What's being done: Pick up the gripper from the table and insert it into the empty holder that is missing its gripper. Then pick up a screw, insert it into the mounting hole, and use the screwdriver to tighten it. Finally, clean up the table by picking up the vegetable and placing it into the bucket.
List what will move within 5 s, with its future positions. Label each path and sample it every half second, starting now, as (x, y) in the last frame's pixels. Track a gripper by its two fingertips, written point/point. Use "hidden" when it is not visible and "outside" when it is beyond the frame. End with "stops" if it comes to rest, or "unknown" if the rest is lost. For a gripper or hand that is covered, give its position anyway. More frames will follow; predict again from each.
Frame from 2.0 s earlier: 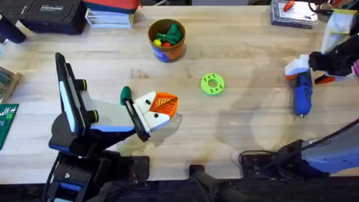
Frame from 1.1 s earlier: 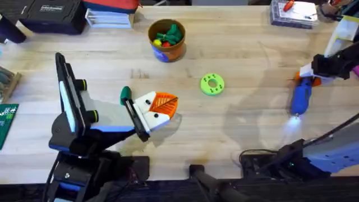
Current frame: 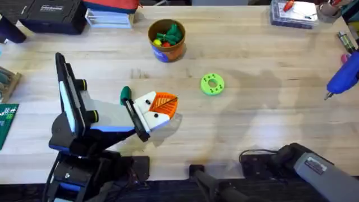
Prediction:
blue electric screwdriver: (352, 70) (320, 59) (275, 38) (232, 42) (189, 47) (158, 49) (156, 54) (154, 53) (155, 48) (153, 50) (152, 53)
right gripper: outside (322, 40)/(338, 40) (280, 20)/(299, 17) (230, 31)/(251, 21) (180, 41)/(202, 24) (144, 49)/(167, 28) (142, 53)/(163, 33) (140, 52)/(160, 32) (141, 47)/(162, 27) (139, 49)/(160, 30) (138, 52)/(157, 33)

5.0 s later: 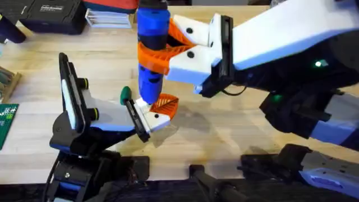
blue electric screwdriver: (152, 53) (173, 45) (194, 37) (215, 39) (235, 55) (243, 61) stops
left gripper: (178, 98)/(179, 100) (178, 98)/(179, 100) (178, 98)/(179, 99) (178, 98)/(178, 99) (178, 98)/(178, 99) (175, 94)/(181, 103) (171, 88)/(184, 109) (149, 76)/(175, 97) (116, 54)/(151, 58) (102, 88)/(134, 74) (111, 100)/(138, 93)
right gripper: (138, 52)/(157, 33) (160, 43)/(177, 26) (183, 34)/(196, 20) (204, 37)/(215, 23) (222, 60)/(232, 41) (227, 67)/(245, 45) (222, 62)/(253, 39) (216, 58)/(254, 35) stops

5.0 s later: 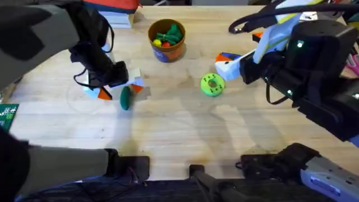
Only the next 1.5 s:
green toy cucumber: (126, 98) (125, 98) (126, 67) (161, 33)
left gripper: (111, 100)/(138, 93) (119, 101)/(131, 98) (122, 69)/(131, 66) (156, 33)/(165, 30)

